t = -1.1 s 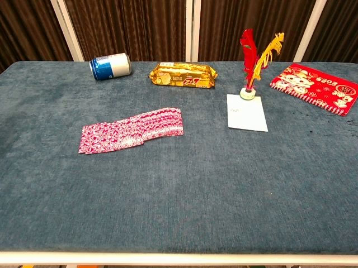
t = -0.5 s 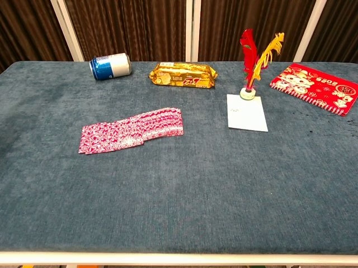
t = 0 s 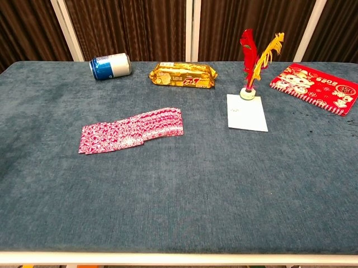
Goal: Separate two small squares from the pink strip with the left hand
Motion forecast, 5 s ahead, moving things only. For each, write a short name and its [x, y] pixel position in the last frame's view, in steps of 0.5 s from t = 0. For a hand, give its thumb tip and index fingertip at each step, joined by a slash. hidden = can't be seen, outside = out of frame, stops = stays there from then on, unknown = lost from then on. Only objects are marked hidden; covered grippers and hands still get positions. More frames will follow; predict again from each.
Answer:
pink patterned card: [93, 138] [93, 138] [93, 138] [93, 138] [88, 135] [75, 129] [59, 123] [50, 121] stops
pink patterned card: [97, 138] [97, 138] [97, 138] [97, 138] [95, 137] [95, 135] [95, 135] [95, 135] [95, 135] [94, 135] [88, 137]
left robot hand: outside [9, 128]/[46, 108] [48, 145]/[87, 129] [68, 146]/[102, 135] [68, 146]/[100, 135] [56, 140]/[87, 129] [40, 132]/[70, 123] [20, 122]/[48, 113] [46, 125]/[80, 114] [73, 139]/[106, 128] [68, 142]/[100, 132]

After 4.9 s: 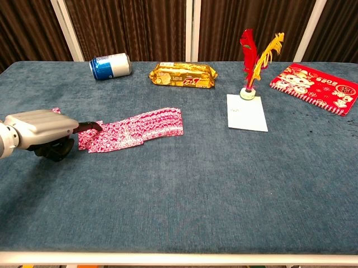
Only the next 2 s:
pink patterned card: [91, 135] [77, 145] [46, 158] [34, 163] [33, 163]
left robot hand: [72, 140]/[102, 130] [56, 151]/[89, 140] [20, 164]/[57, 150] [7, 153]/[46, 137] outside

